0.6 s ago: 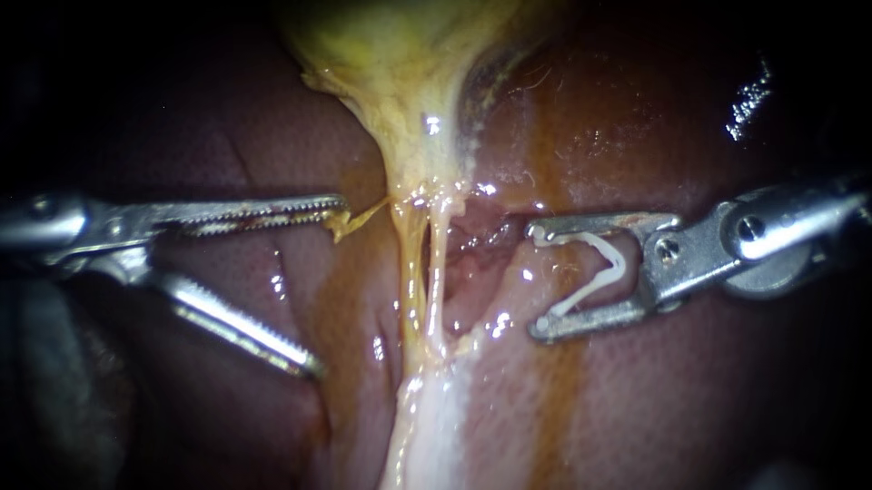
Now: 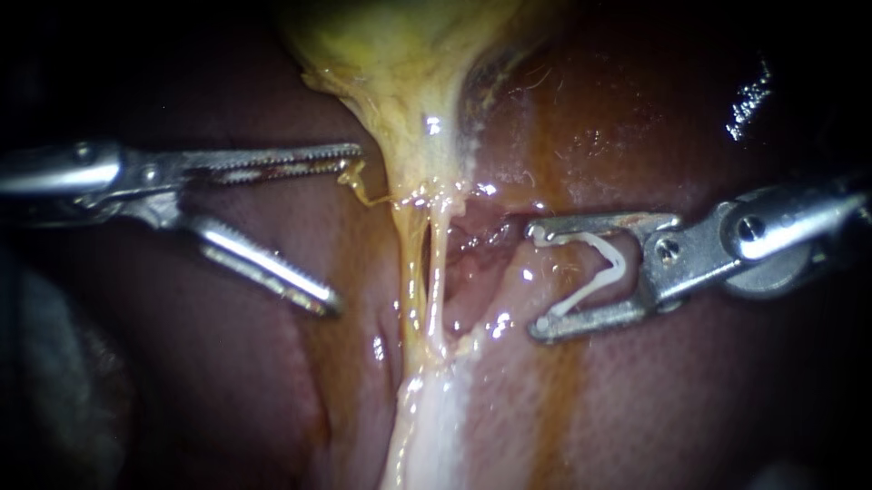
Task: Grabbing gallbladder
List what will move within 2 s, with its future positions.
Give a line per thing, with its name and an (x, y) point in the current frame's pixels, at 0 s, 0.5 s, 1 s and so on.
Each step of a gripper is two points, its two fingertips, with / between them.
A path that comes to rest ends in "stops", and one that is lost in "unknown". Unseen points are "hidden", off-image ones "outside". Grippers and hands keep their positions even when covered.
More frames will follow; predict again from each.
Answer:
left gripper: (360, 152)/(337, 310) (401, 170)/(390, 261) (407, 198)/(402, 230) (380, 184)/(373, 203) (343, 152)/(337, 173)

